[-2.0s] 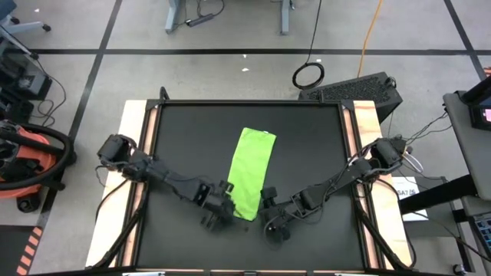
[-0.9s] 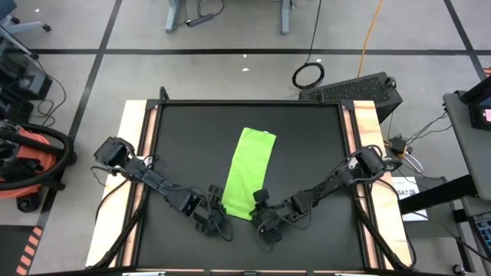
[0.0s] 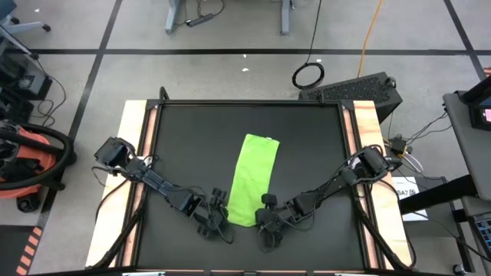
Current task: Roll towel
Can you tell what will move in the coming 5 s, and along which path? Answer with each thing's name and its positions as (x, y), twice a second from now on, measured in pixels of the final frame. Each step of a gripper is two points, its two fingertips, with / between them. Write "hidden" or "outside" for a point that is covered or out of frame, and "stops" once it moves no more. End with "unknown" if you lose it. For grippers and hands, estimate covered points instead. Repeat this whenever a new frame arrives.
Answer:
green towel: (252, 181) (255, 184) (257, 182) (257, 182) (257, 182) (257, 182) (257, 182) (257, 182) (259, 185) (262, 188) (263, 189)
left gripper: (228, 211)/(228, 217) (231, 214)/(231, 220) (236, 212)/(236, 219) (239, 215)/(238, 225) (241, 219)/(241, 230) (242, 223)/(243, 229) (245, 219)/(243, 229) (243, 225)/(243, 228) stops
right gripper: (256, 221)/(256, 225) (265, 224)/(265, 227) (269, 216)/(271, 219) (269, 215)/(270, 218) (269, 215)/(270, 217) (269, 215)/(271, 218) (269, 215)/(271, 218) (269, 215)/(271, 218) (273, 221)/(274, 224) (276, 227)/(277, 230) (278, 230)/(278, 233)

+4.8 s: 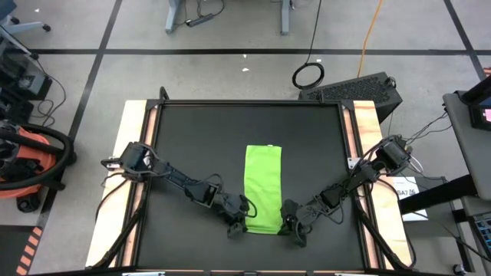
left gripper: (246, 228)/(245, 231) (245, 227)/(245, 230) (245, 227)/(244, 230) (243, 222)/(242, 225) (243, 219)/(241, 222) (241, 215)/(238, 219) (238, 212)/(235, 217) (236, 209)/(232, 215) (234, 215)/(234, 228) (237, 224)/(234, 234) (240, 227)/(234, 236)
right gripper: (278, 231)/(278, 234) (278, 229)/(278, 232) (283, 228)/(288, 242) (279, 232)/(285, 245) (274, 228)/(278, 239) (271, 227)/(274, 235) (271, 228)/(272, 234) (271, 228)/(271, 233) (272, 236)/(272, 240) (270, 235)/(270, 239) (269, 233)/(269, 237)

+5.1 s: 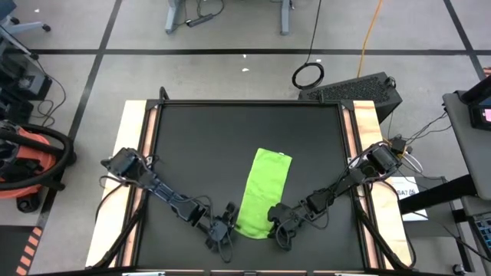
left gripper: (241, 227)/(235, 236) (244, 217)/(237, 231) (239, 226)/(237, 230) (239, 232)/(238, 235) (237, 229)/(236, 232) (239, 226)/(237, 230) (239, 225)/(238, 228) (240, 224)/(238, 227) (241, 223)/(238, 226) stops
right gripper: (269, 233)/(269, 237) (269, 234)/(269, 238) (269, 233)/(269, 237) (275, 234)/(276, 240) (286, 228)/(290, 243) (283, 232)/(288, 250) (276, 232)/(280, 248) (269, 232)/(273, 245) (264, 232)/(267, 243) (265, 234)/(269, 244) (266, 236)/(270, 245)

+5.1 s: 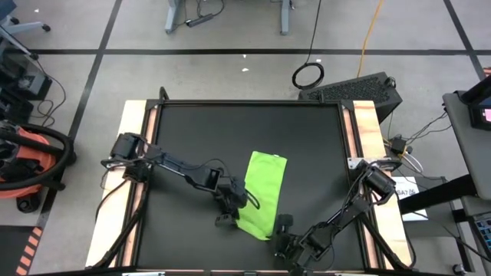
green towel: (262, 195) (261, 198) (260, 201) (258, 200) (256, 200) (250, 202) (249, 202) (250, 199) (252, 183) (252, 165) (253, 159)
left gripper: (239, 219)/(236, 227) (239, 224)/(235, 232) (239, 228)/(234, 237) (237, 231)/(233, 237) (235, 233)/(233, 237) (232, 237)/(231, 240) (233, 236)/(231, 239) (234, 230)/(233, 233) (239, 215)/(238, 218) (242, 198)/(239, 201) (241, 190)/(239, 193)
right gripper: (266, 237)/(271, 245) (262, 240)/(266, 247) (259, 242)/(262, 247) (259, 241)/(261, 245) (259, 239)/(260, 243) (261, 237)/(262, 242) (260, 227)/(262, 235) (253, 211)/(260, 218) (253, 190)/(261, 198) (252, 169)/(261, 176) (255, 159)/(264, 168)

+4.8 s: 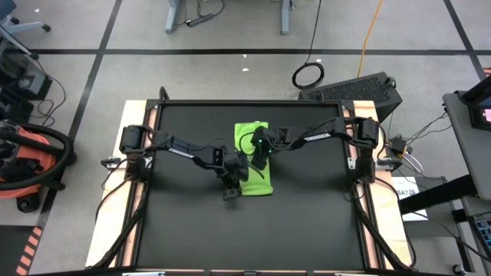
green towel: (253, 159) (254, 159) (254, 159) (254, 158) (252, 160) (252, 159) (252, 165) (252, 169) stops
left gripper: (242, 190)/(239, 193) (240, 189)/(238, 192) (239, 187)/(238, 190) (239, 187)/(237, 190) (238, 189)/(236, 192) (238, 189)/(236, 192) (243, 185)/(241, 191) (245, 182)/(240, 189) (243, 180)/(233, 187) (243, 182)/(232, 190) (239, 201)/(229, 209)
right gripper: (252, 163)/(261, 169) (258, 153)/(268, 167) (266, 170)/(275, 187) (267, 188)/(267, 202) (264, 191)/(264, 203) (261, 189)/(261, 197) (262, 196)/(262, 201) (263, 201)/(263, 205) (264, 202)/(264, 206) stops

